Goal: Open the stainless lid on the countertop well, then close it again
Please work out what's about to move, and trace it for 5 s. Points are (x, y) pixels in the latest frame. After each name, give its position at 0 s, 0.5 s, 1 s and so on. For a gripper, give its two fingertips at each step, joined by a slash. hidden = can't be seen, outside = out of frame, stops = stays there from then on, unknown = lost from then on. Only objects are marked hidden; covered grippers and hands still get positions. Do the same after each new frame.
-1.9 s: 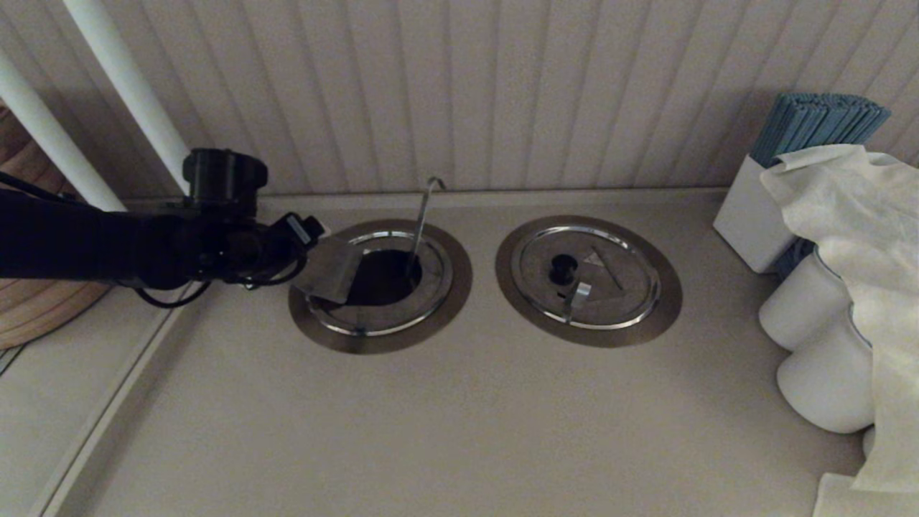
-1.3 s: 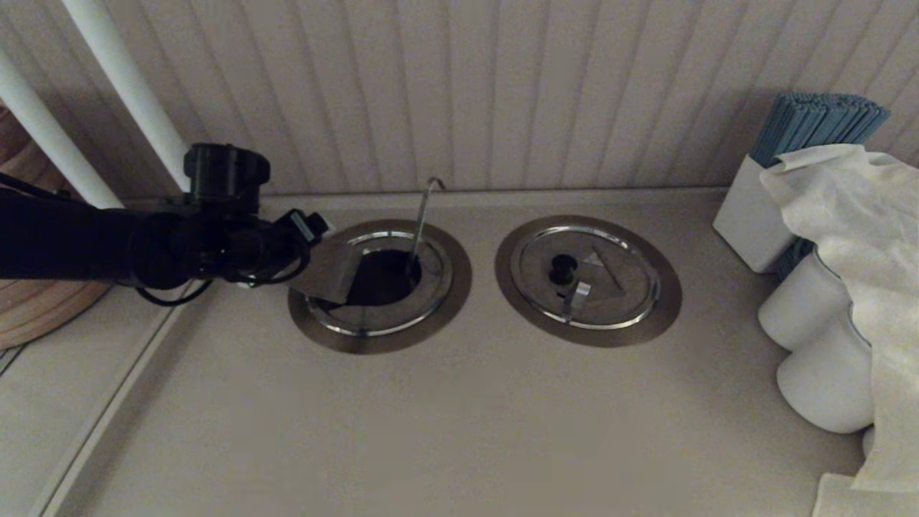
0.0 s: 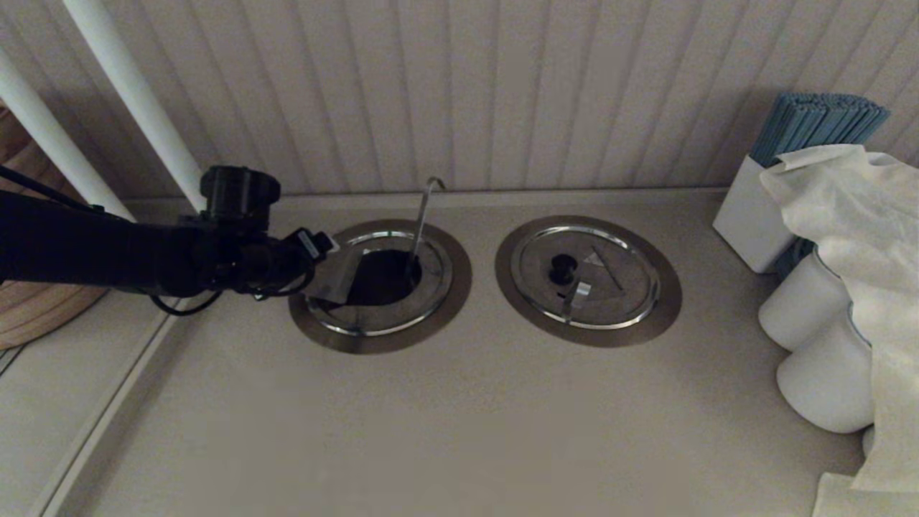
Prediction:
robot's left gripper: (299, 283)/(349, 249) (302, 280)/(353, 246) (311, 276)/(364, 242) (318, 276)/(371, 242) (333, 281)/(388, 248) (335, 272)/(391, 239) (342, 272)/(400, 239) (310, 262)/(365, 231) (296, 272)/(347, 243) (291, 265)/(343, 235) (289, 264)/(341, 233)

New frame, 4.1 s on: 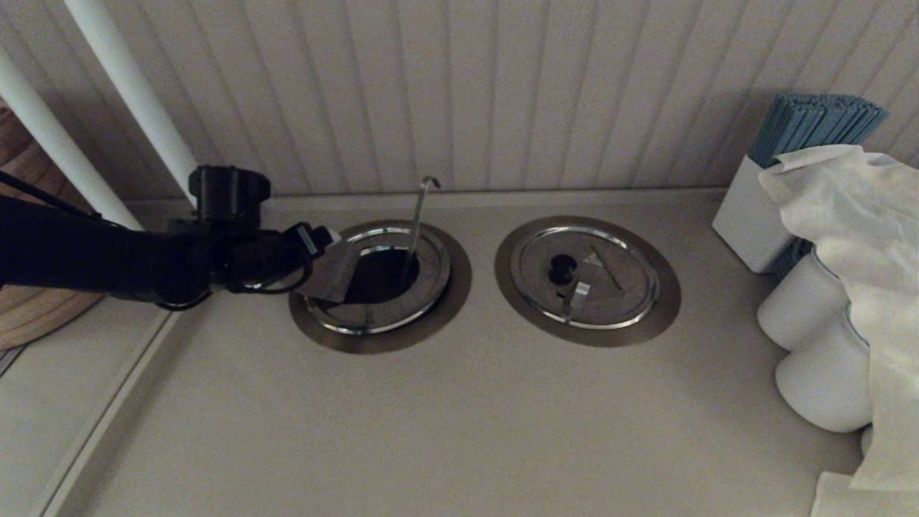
hinged stainless lid with black knob: (320, 264) (321, 265) (321, 266) (322, 267) (322, 267) (326, 264) (332, 259) (342, 257) (370, 268) (385, 276) (389, 279)
robot's left gripper: (296, 272)/(347, 243) (291, 263)/(342, 232) (288, 263)/(339, 233) (283, 264)/(333, 233) (298, 277)/(348, 248) (315, 273)/(366, 244) (327, 271)/(380, 242) (340, 271)/(394, 244) (353, 268)/(408, 240) (360, 270)/(417, 242) (373, 261)/(428, 238)

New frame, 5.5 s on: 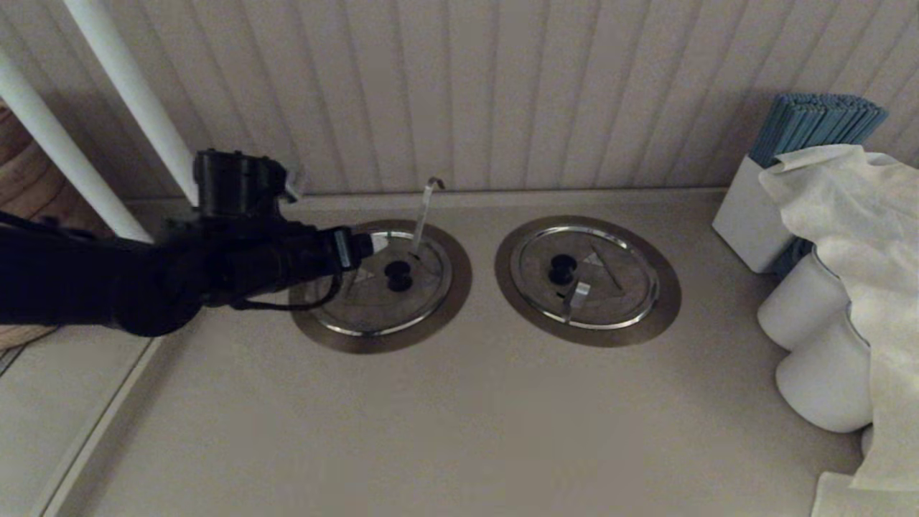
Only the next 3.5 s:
robot's left gripper: (336, 257)/(397, 244) (171, 225)/(260, 232) outside/(24, 390) outside/(33, 494) outside outside outside outside

